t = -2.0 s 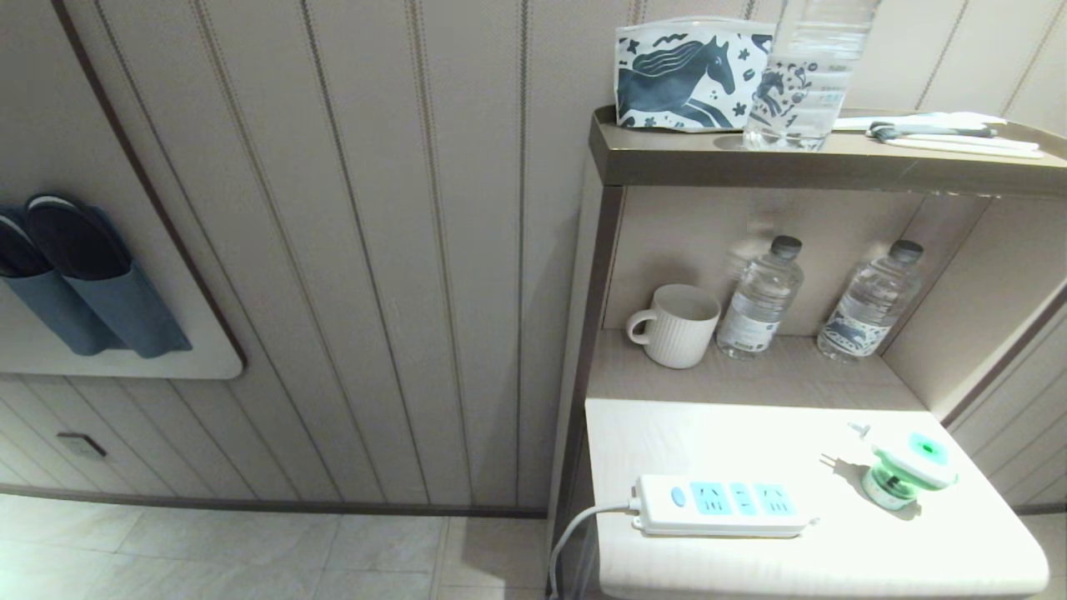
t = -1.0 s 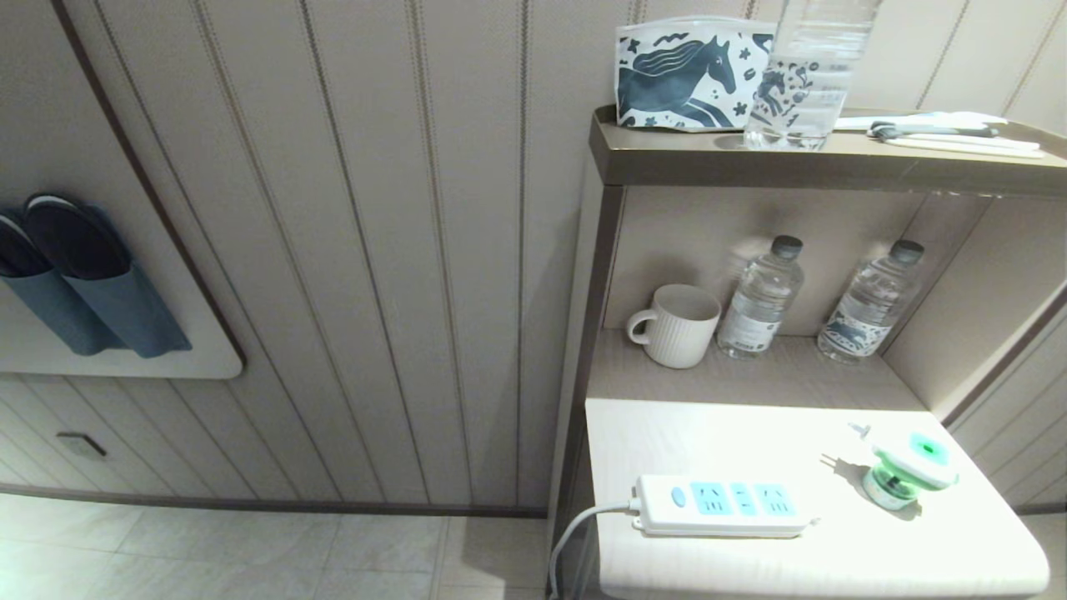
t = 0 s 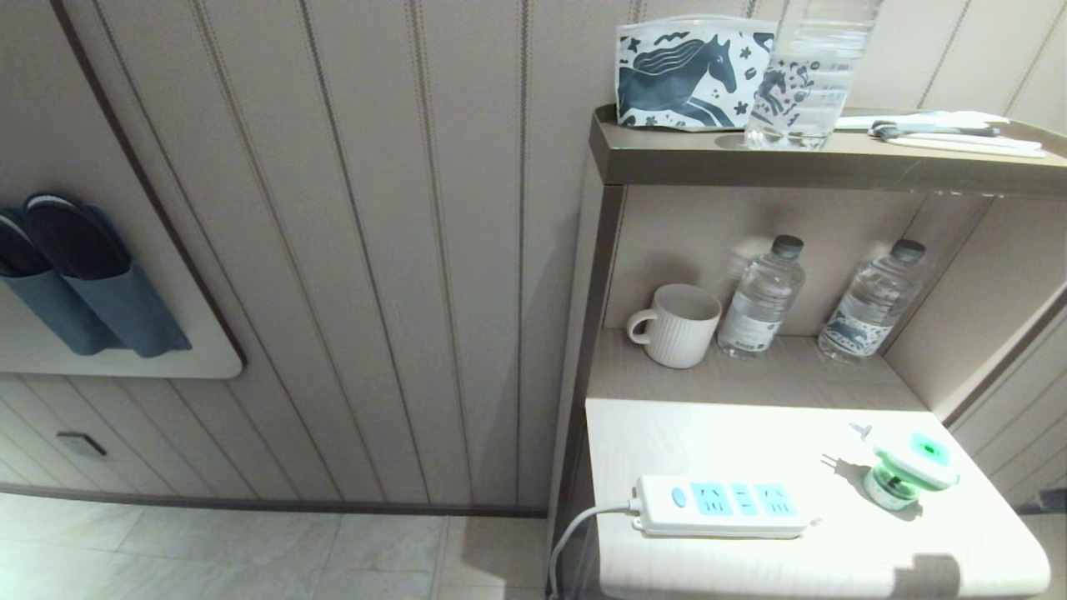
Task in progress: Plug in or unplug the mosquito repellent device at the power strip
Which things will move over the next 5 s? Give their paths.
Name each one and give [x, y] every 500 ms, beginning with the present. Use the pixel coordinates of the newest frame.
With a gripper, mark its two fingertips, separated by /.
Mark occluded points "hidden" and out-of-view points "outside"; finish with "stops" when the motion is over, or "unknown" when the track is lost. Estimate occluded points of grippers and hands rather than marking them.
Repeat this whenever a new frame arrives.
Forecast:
robot's right gripper: [1041, 503]/outside [964, 487]/[1061, 479] [931, 482]/[1027, 472] [910, 468]/[1005, 460] [894, 464]/[986, 455] [881, 454]/[970, 445] [874, 448]/[961, 440] [872, 446]/[959, 439] [879, 433]/[971, 426] [876, 436]/[968, 431] [882, 423]/[980, 417]

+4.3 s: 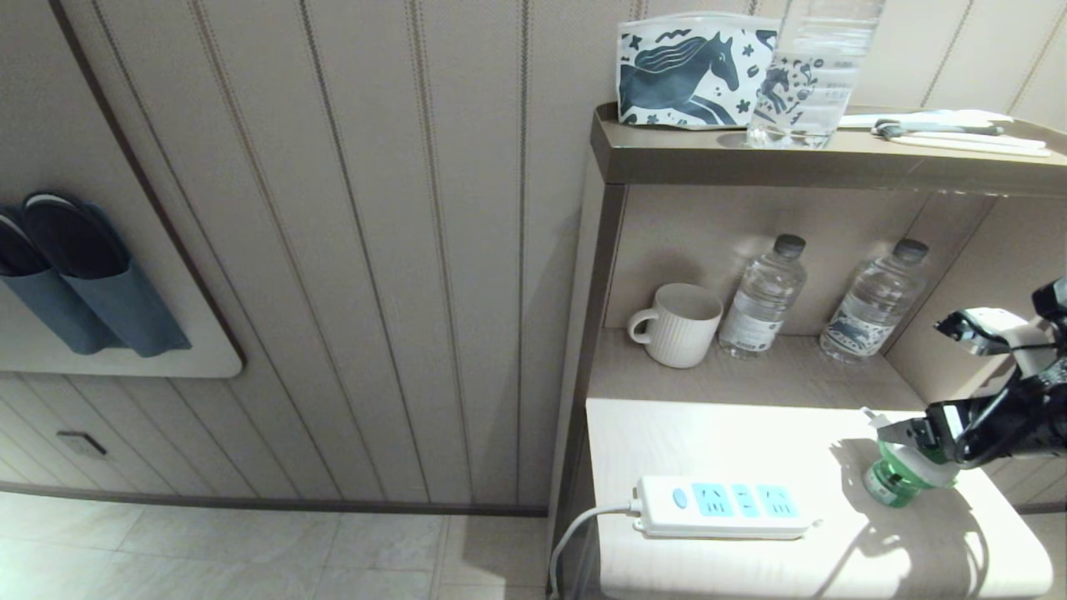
robot's right gripper: [877, 436]/[969, 429] [884, 424]/[982, 417] [880, 426]/[977, 421] [872, 442]/[972, 440] [877, 434]/[984, 438] [875, 440]/[981, 454] [850, 443]/[949, 460] [847, 446]/[945, 464] [850, 432]/[949, 451] stops

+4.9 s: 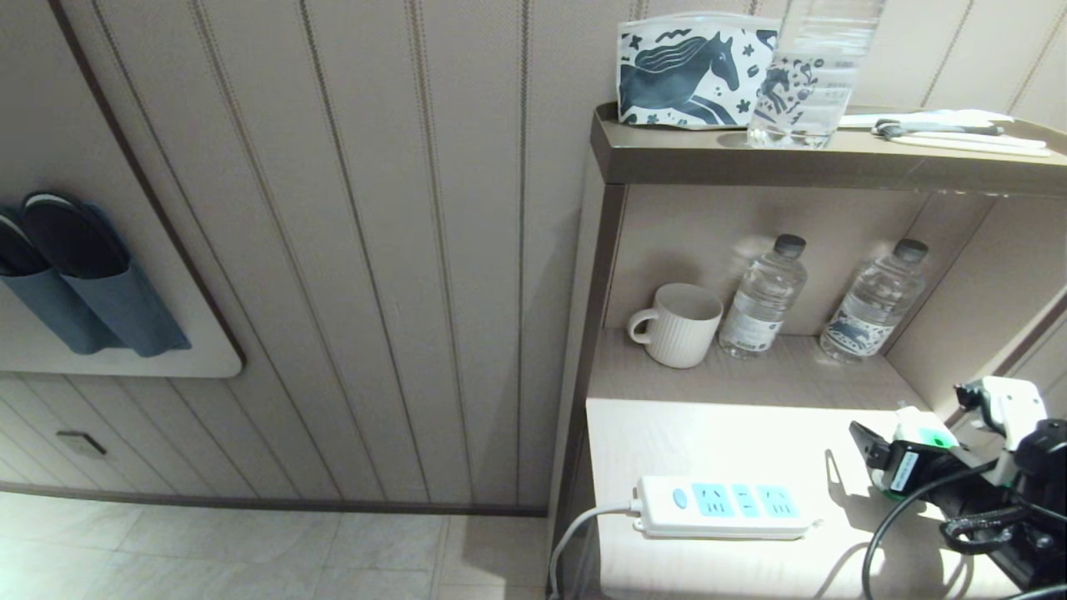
green and white mosquito repellent device: [915, 453] [912, 452] [909, 451] [917, 440] [950, 397] [937, 426] [924, 455] [908, 485] [852, 503] [804, 501] [792, 504]
robot's right gripper: [848, 427]/[947, 445] [847, 430]/[943, 447] [868, 432]/[921, 441] [877, 420]/[931, 429] [911, 375]/[970, 384] [948, 320]/[1013, 327] [914, 431]/[975, 422] [846, 472]/[893, 449] [784, 499]/[829, 481] [745, 498]/[788, 483] [740, 508]/[782, 488]

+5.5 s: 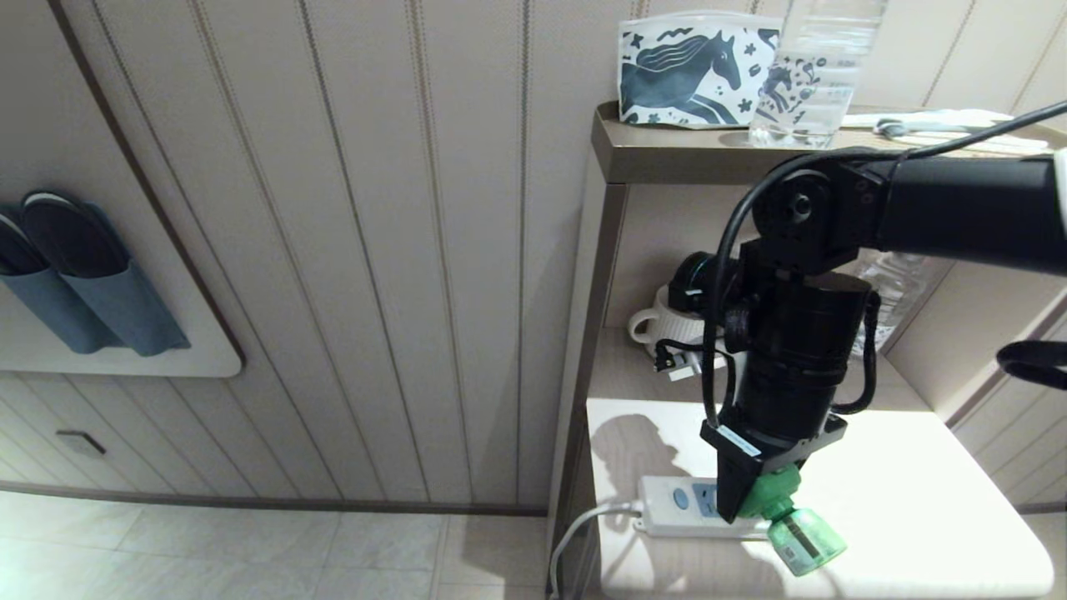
robot's right gripper: [729, 519]/[770, 497] [729, 522]/[770, 498] [726, 525]/[767, 501] [723, 529]/[764, 505] [721, 528]/[761, 504] [723, 521]/[763, 497] [720, 518]/[760, 494] [711, 521]/[750, 496] [711, 520]/[751, 496] [706, 514]/[746, 490] [711, 506]/[750, 483]

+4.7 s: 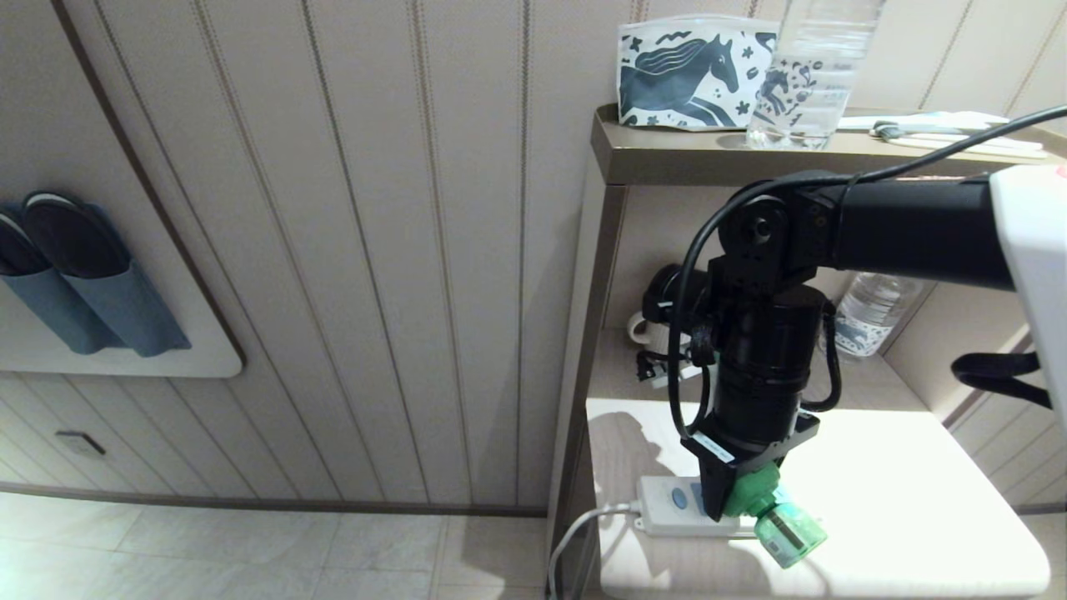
green and white mosquito repellent device: [764, 505] [764, 502] [764, 504] [762, 502] [754, 490] [746, 477] [749, 477] [769, 497] [764, 490] [754, 480] [744, 471]
white power strip: [722, 507] [722, 505] [722, 505] [722, 505] [722, 506] [722, 506] [725, 509] [747, 531] [742, 523] [732, 511] [724, 501]
robot's right gripper: [708, 511]/[748, 487] [712, 506]/[752, 483] [711, 517]/[751, 493] [707, 517]/[746, 494] [699, 506]/[738, 485] [687, 498]/[724, 478] [699, 499]/[738, 480] [710, 508]/[750, 487] [702, 495]/[742, 473] [695, 478]/[735, 457] [678, 456]/[719, 439]

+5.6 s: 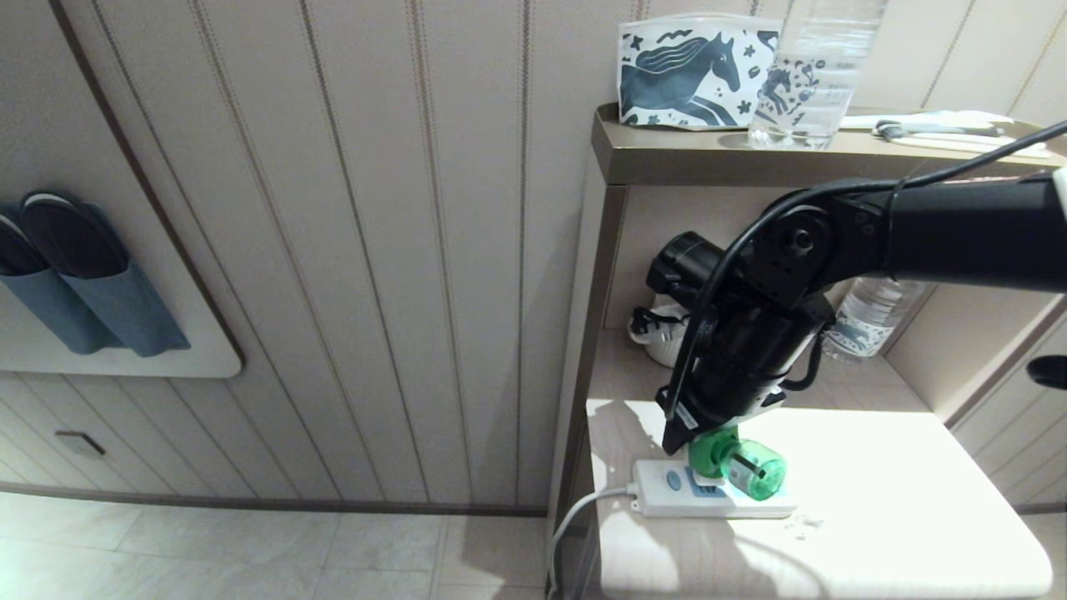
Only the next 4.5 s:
green and white mosquito repellent device: [734, 460] [734, 460] [737, 462] [742, 467] [736, 468] [758, 473] [771, 487] [768, 490] [757, 485] [755, 485]
robot's right gripper: [670, 462]/[710, 444] [664, 458]/[702, 441] [673, 450]/[712, 433] [675, 450]/[715, 432] [665, 437]/[704, 419] [682, 439]/[722, 420] [697, 460]/[736, 440] [693, 467]/[732, 446] [684, 459]/[723, 439] [684, 460]/[723, 441]

